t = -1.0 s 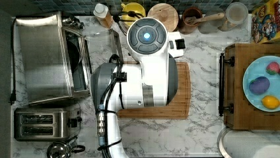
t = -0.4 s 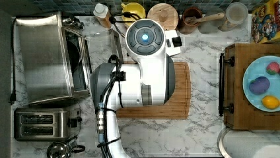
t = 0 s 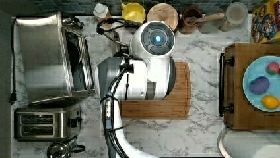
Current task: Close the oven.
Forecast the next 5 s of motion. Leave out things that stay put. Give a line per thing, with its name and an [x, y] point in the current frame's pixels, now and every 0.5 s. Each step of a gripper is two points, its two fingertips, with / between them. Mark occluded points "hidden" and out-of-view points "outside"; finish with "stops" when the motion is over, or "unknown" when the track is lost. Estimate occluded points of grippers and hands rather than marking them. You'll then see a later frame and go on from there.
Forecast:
gripper: [138, 53]/[134, 52] [132, 54]/[128, 55] [134, 59]/[130, 59] [129, 60]/[126, 60] [126, 62]/[123, 62] [132, 59]/[130, 59] [128, 60]/[125, 60] [124, 60]/[122, 60] [124, 60]/[121, 60] [122, 59]/[120, 59] [119, 55]/[115, 55]

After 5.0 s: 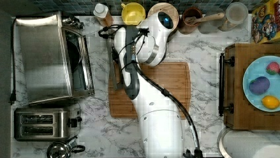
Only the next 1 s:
glass toaster oven door: [101, 61] [97, 61] [88, 62]
gripper: [119, 55]/[115, 55] [106, 51]/[103, 52] [84, 49]/[81, 50]

